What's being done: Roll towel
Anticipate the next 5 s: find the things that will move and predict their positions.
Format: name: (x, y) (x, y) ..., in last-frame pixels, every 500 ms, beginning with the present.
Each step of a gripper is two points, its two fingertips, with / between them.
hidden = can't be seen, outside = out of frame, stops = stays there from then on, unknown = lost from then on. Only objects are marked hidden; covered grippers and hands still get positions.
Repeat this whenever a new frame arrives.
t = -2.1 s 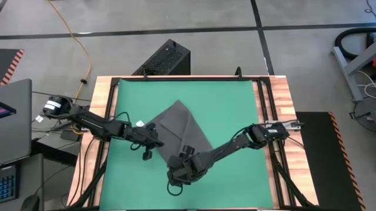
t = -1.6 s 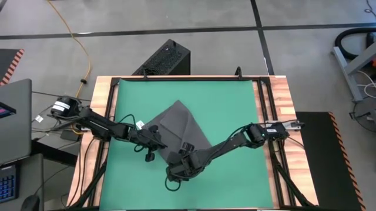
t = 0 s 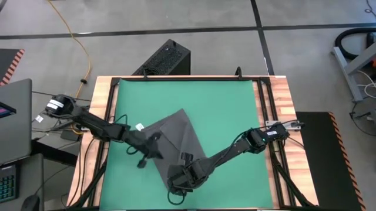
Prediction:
grey towel: (176, 149) (176, 149) (176, 152) (177, 155) (177, 155) (178, 155) (178, 156) (177, 156) (175, 156) (171, 156) (170, 156)
robot's left gripper: (164, 157)/(164, 157) (165, 169)/(165, 169) (169, 177)/(169, 177) (173, 177)/(173, 177) (171, 179)/(171, 179) (170, 180)/(170, 180) (170, 179)/(170, 179) (169, 180)/(169, 180) (165, 179)/(165, 179) (165, 179)/(165, 179) (159, 173)/(159, 173)
robot's right gripper: (177, 173)/(177, 173) (177, 172)/(177, 172) (170, 183)/(170, 183) (173, 196)/(174, 195) (177, 191)/(177, 190) (176, 189)/(176, 188) (176, 196)/(176, 194) (177, 196)/(177, 191) (179, 195)/(180, 186) (181, 184)/(182, 179) (185, 178)/(187, 174)

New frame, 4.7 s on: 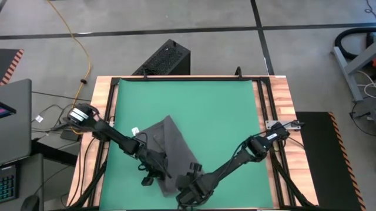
robot's left gripper: (164, 180)/(164, 180) (155, 153)/(155, 153) (157, 133)/(157, 135) (156, 133)/(157, 140) (156, 135)/(157, 141) (158, 140)/(158, 141) (158, 138)/(158, 138) (146, 134)/(146, 134) (139, 137)/(139, 137) stops

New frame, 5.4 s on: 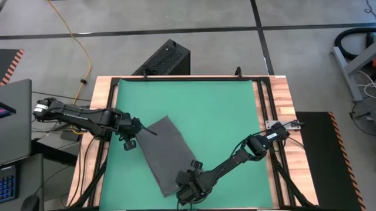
robot's left gripper: (136, 135)/(136, 136) (135, 136)/(136, 140) (160, 144)/(160, 145) (161, 153)/(161, 153) (161, 154)/(161, 154) (161, 154)/(161, 154) (162, 152)/(162, 152) (162, 142)/(162, 142) (154, 122)/(154, 122) (160, 123)/(160, 123) (162, 113)/(162, 113)
robot's right gripper: (186, 178)/(187, 175) (186, 178)/(187, 175) (185, 178)/(186, 174) (178, 180)/(178, 176) (163, 190)/(163, 189) (169, 200)/(169, 199) (162, 189)/(162, 188) (170, 169)/(170, 169) (159, 127)/(159, 127) (159, 116)/(159, 116) (173, 116)/(173, 116)

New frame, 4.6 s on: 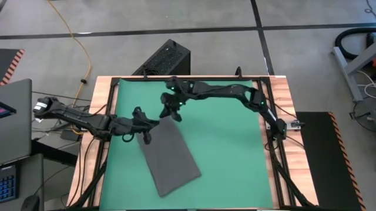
grey towel: (168, 155) (168, 155) (168, 155) (168, 155) (169, 153) (170, 152) (170, 151) (173, 148) (175, 145) stops
robot's left gripper: (160, 122)/(160, 122) (163, 114)/(163, 114) (165, 117)/(165, 117) (164, 119)/(164, 119) (162, 125)/(162, 125) (157, 127)/(157, 127) (156, 126)/(156, 126) (156, 127)/(156, 127) (160, 123)/(160, 123) (173, 115)/(173, 115) (171, 116)/(171, 116)
robot's right gripper: (160, 117)/(159, 117) (173, 118)/(173, 118) (167, 121)/(167, 121) (167, 119)/(167, 119) (168, 113)/(168, 113) (167, 117)/(167, 117) (175, 120)/(175, 120) (177, 117)/(177, 117) (176, 114)/(176, 114) (178, 99)/(178, 99) (179, 105)/(179, 105)

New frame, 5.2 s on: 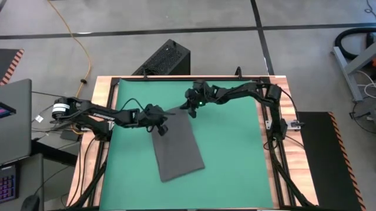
grey towel: (176, 144) (176, 144) (178, 144) (182, 143) (183, 142) (183, 142) (184, 141) stops
robot's left gripper: (168, 118)/(168, 118) (166, 118)/(166, 118) (173, 118)/(173, 118) (190, 114)/(190, 114) (184, 110)/(184, 110) (181, 114)/(181, 114) (177, 116)/(177, 116) (176, 114)/(176, 114) (174, 134)/(174, 134) (175, 139)/(175, 139) (177, 136)/(177, 136)
robot's right gripper: (180, 107)/(180, 107) (190, 106)/(190, 106) (199, 92)/(199, 92) (204, 101)/(204, 101) (195, 110)/(195, 110) (196, 114)/(196, 114) (198, 113)/(198, 113) (195, 116)/(195, 116) (197, 130)/(198, 130) (198, 132)/(198, 132) (200, 138)/(201, 138)

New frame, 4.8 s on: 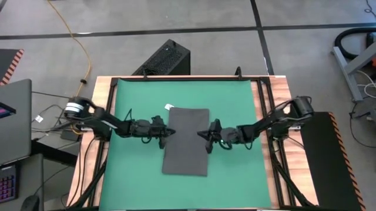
robot's left gripper: (176, 133)/(176, 133) (176, 142)/(176, 142) (176, 142)/(176, 142) (174, 159)/(174, 159) (170, 172)/(170, 172) (170, 173)/(170, 173) (169, 171)/(169, 171) (157, 169)/(157, 169) (154, 171)/(148, 178) (166, 168)/(161, 173) (170, 169)/(165, 171)
robot's right gripper: (197, 133)/(197, 133) (201, 144)/(202, 143) (200, 143)/(200, 142) (194, 161)/(194, 160) (186, 173)/(187, 172) (191, 175)/(191, 174) (191, 174)/(191, 173) (198, 171)/(198, 169) (213, 170)/(210, 158) (212, 178)/(205, 169) (212, 178)/(205, 168)

